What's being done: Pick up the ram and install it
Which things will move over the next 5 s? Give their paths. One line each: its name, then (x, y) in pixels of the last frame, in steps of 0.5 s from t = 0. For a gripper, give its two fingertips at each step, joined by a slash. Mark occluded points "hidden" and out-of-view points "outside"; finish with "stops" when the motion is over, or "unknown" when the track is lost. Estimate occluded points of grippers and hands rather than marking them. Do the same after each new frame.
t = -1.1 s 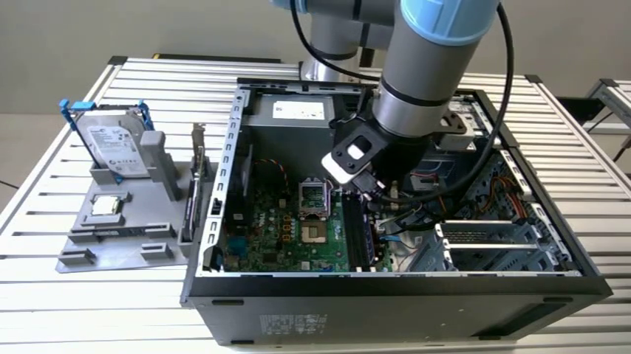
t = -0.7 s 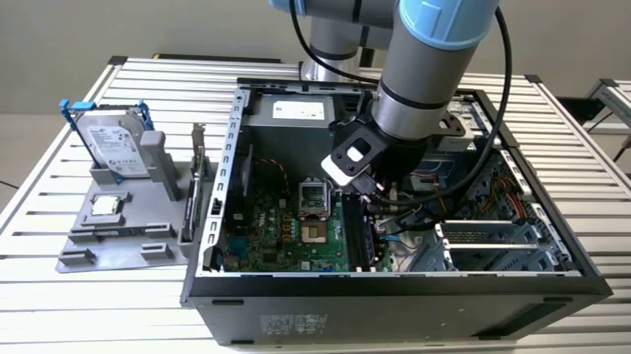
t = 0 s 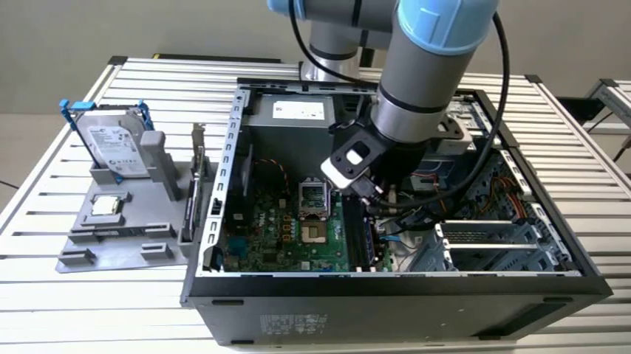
gripper: (368, 214)/(368, 214) (368, 216)/(368, 216) (367, 217)/(367, 217) (367, 219)/(367, 219) (366, 219)/(366, 219) (366, 219)/(366, 219) (367, 218)/(367, 218) (368, 214)/(368, 214) (370, 208)/(370, 208) (373, 201)/(373, 201) (375, 195)/(375, 195)

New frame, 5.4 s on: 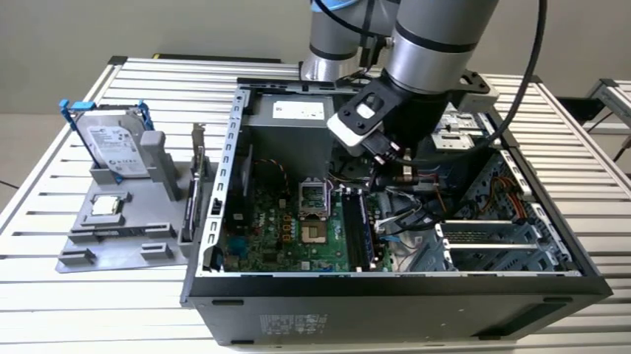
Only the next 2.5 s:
gripper: (377, 190)/(377, 190) (378, 185)/(378, 185) (380, 180)/(380, 180) (382, 176)/(382, 176) (383, 172)/(383, 172) (383, 171)/(383, 171)

